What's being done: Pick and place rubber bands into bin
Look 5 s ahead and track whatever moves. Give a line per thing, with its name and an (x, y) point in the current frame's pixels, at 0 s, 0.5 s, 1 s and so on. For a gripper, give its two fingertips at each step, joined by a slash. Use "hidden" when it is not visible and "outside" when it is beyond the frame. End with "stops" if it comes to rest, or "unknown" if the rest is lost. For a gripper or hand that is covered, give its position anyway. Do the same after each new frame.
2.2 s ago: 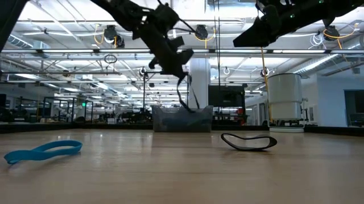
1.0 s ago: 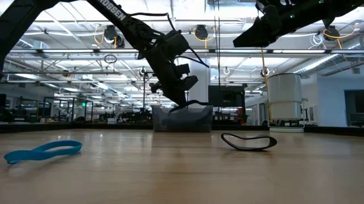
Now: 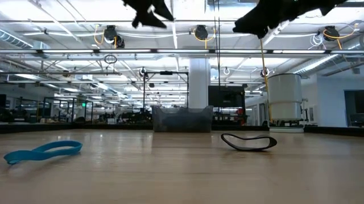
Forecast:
black rubber band: (249, 142) (249, 142) (249, 142) (249, 142) (249, 142) (248, 143) (247, 141) (245, 138) (249, 120) hidden (208, 3)
robot's left gripper: (167, 28)/(174, 21) (152, 5)/outside (131, 17)/(134, 4) (127, 23)/(130, 12) (127, 25)/(129, 14) stops
robot's right gripper: (237, 24)/(235, 29) (242, 24)/(235, 28) (232, 44)/(224, 50) (236, 100)/(227, 103) (238, 130)/(229, 130) (244, 150)/(236, 147) (243, 148)/(237, 147) (243, 149)/(239, 148) (238, 128)/(237, 128) (204, 4)/(204, 4) outside

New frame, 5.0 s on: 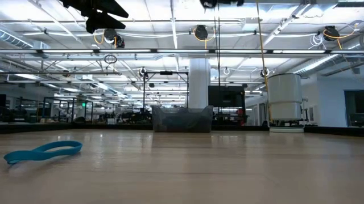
black rubber band: (208, 3) (194, 56) (194, 98) (198, 107) (196, 110) (195, 111) stops
robot's left gripper: (126, 27)/(128, 16) (126, 27)/(129, 16) (126, 27)/(128, 16) (126, 27)/(128, 17) (126, 27)/(128, 17) (126, 27)/(128, 17) (127, 25)/(129, 13) (140, 2)/outside (136, 42)/(128, 34) (109, 94)/(96, 87) (85, 131)/(69, 128)
robot's right gripper: outside (192, 56)/(192, 56) (193, 96)/(193, 96) (198, 104)/(198, 104) (197, 102)/(197, 102) (195, 102)/(198, 102) (200, 52)/(202, 53) (228, 19)/(229, 23) (231, 28)/(232, 31) (231, 28)/(232, 32) (231, 31)/(232, 35)

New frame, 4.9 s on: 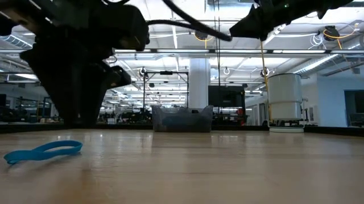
blue rubber band: (43, 152) (43, 152) (48, 133) (54, 113) (86, 58) (145, 10) (166, 37) (171, 83) (175, 107) (177, 111) (178, 114)
robot's left gripper: (91, 124)/(74, 120) (80, 148)/(62, 148) (76, 150)/(62, 149) (68, 150)/(67, 149) (113, 53)/(113, 53) outside (172, 26)/(172, 26) (176, 82)/(176, 82) (177, 103)/(177, 103) stops

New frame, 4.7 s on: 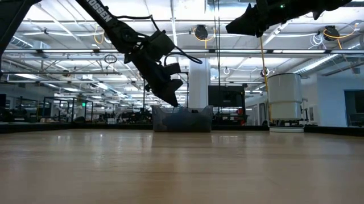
robot's left gripper: (177, 105)/(178, 105) (176, 105)/(178, 105) (170, 59)/(171, 59) outside outside (35, 43)/(11, 12) (4, 91)/outside outside outside outside outside
robot's right gripper: (227, 27)/(228, 30) (227, 27)/(228, 30) (228, 29)/(229, 32) (228, 29)/(229, 31) (228, 29)/(229, 31) (228, 30)/(229, 31) (231, 44)/(231, 46) (227, 30)/(228, 32) stops

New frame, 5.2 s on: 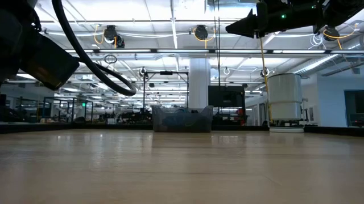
orange rubber band: hidden hidden hidden (94, 25) (144, 1) (169, 52) (172, 106) hidden hidden hidden hidden
robot's left gripper: outside outside outside (97, 35)/(98, 34) outside (169, 38)/(169, 38) (175, 95)/(175, 95) (173, 107)/(174, 107) (169, 105)/(176, 105) (157, 50)/(165, 45) (127, 20)/(131, 9)
robot's right gripper: (227, 28)/(228, 30) (227, 28)/(228, 30) (227, 28)/(228, 30) (227, 28)/(228, 30) (227, 14)/(229, 17) (227, 13)/(229, 16) (227, 16)/(228, 19) (227, 17)/(228, 20) (227, 19)/(228, 23) (252, 16)/(254, 19) (270, 20)/(271, 24)

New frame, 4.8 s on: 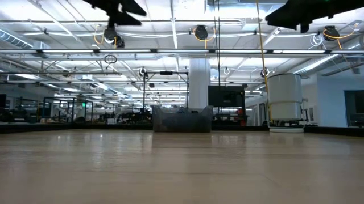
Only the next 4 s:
robot's left gripper: (143, 27)/(148, 18) (109, 22)/(110, 9) (90, 29)/(91, 14) (96, 55)/(98, 42) (98, 72)/(100, 62) (96, 78)/(99, 68) stops
robot's right gripper: (264, 17)/(266, 21) (270, 23)/(271, 27) (279, 24)/(280, 28) (275, 35)/(276, 40) (275, 38)/(275, 43) (273, 62)/(274, 65) stops

